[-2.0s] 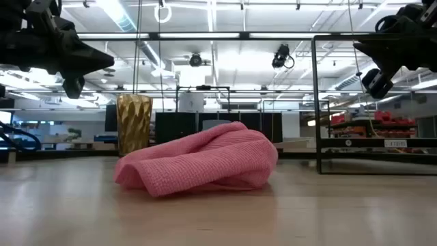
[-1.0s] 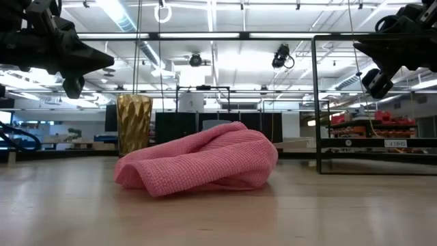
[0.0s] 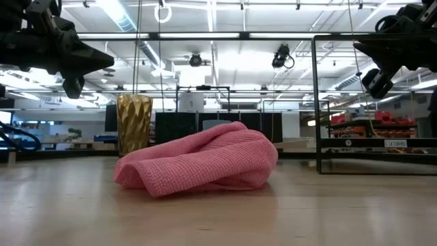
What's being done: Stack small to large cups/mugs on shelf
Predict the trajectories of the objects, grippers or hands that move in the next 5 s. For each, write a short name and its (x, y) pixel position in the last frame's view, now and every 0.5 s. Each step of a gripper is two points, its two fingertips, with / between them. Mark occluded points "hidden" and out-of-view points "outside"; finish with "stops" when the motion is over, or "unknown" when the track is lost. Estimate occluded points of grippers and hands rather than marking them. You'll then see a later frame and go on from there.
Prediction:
robot's left gripper: (114, 63)/(114, 60) (114, 63)/(114, 60) (115, 61)/(115, 60) (116, 41)/(116, 40) (109, 10)/(109, 9) outside outside outside outside outside (106, 3)/(105, 1)
robot's right gripper: (358, 44)/(355, 49) (358, 44)/(355, 49) (358, 44)/(355, 49) (347, 18)/(344, 23) outside outside outside outside (256, 30)/(258, 32) (239, 66)/(243, 68) (229, 100)/(234, 102)

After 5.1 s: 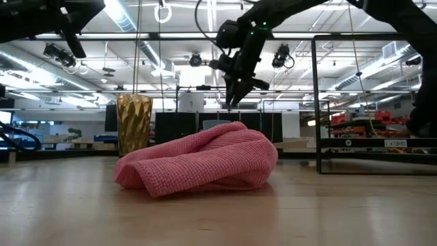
small blue-grey cup: (217, 139) (217, 139) (218, 136) (223, 125) (227, 113) (237, 103) (265, 104) (294, 106) (303, 115) (304, 120) (305, 121)
robot's left gripper: (107, 5)/(106, 2) (108, 8)/(107, 5) (109, 9)/(108, 6) (109, 10)/(108, 8) (109, 10)/(109, 8) (109, 10)/(109, 9) stops
robot's right gripper: (228, 105)/(233, 107) (229, 119)/(234, 120) (227, 124)/(232, 126) (224, 129)/(228, 129) (227, 128)/(227, 128) (248, 80)/(248, 80) (291, 50)/(292, 50) (311, 86)/(311, 86) (312, 107)/(312, 107) (312, 112)/(313, 112) (312, 112)/(312, 112)

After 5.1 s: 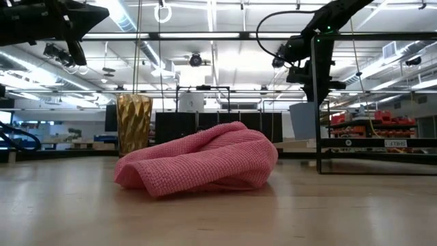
robot's left gripper: (110, 13)/(110, 12) (111, 14)/(110, 13) (111, 13)/(110, 13) (111, 13)/(110, 13) (111, 14)/(110, 12) (106, 3)/(106, 2) outside outside outside outside outside
robot's right gripper: (312, 112)/(312, 112) (312, 112)/(312, 112) (310, 112)/(312, 112) (309, 112)/(312, 112) (315, 112)/(319, 112) (321, 82)/(325, 83) (338, 28)/(342, 33) (362, 9)/(365, 15) outside/(370, 6) outside/(374, 2) outside/(375, 3)

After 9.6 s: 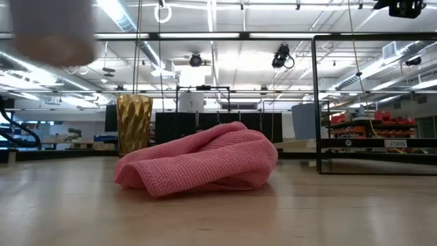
tall lavender cup: (53, 15) (115, 44) (177, 73) (228, 100) (229, 113) (227, 119) (228, 123) (234, 125) stops
robot's left gripper: outside outside (203, 47)/(203, 47) (216, 88)/(216, 88) (221, 99)/(221, 99) (213, 110)/(213, 110) (215, 110)/(217, 109) (227, 109)/(231, 107) (230, 91)/(234, 89) (206, 50)/(209, 48) outside
robot's right gripper: (376, 0)/(376, 8) (375, 1)/(376, 9) (361, 18)/(363, 24) (343, 43)/(345, 48) (331, 53)/(334, 57) (328, 49)/(331, 53) (325, 50)/(327, 55) (312, 61)/(315, 65) (301, 58)/(304, 63) (288, 53)/(291, 58) (275, 44)/(277, 50)

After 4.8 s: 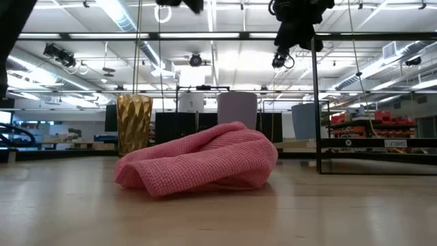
tall lavender cup: (237, 124) (237, 124) (237, 124) (237, 124) (238, 124) (241, 123) (245, 116) (258, 94) (308, 73) (319, 92) (325, 107)
robot's left gripper: (197, 14)/(200, 12) outside outside outside outside outside (130, 0)/outside (136, 2)/(137, 1) (169, 18)/(170, 18) (193, 26)/(194, 25) (195, 29)/(197, 28)
robot's right gripper: (277, 45)/(279, 51) (267, 39)/(269, 45) (261, 81)/(264, 86) (252, 92)/(257, 99) (247, 97)/(252, 103) (246, 107)/(252, 112) (249, 110)/(249, 110) (259, 82)/(259, 82) (320, 59)/(320, 59) (323, 80)/(323, 80) (326, 94)/(326, 94)

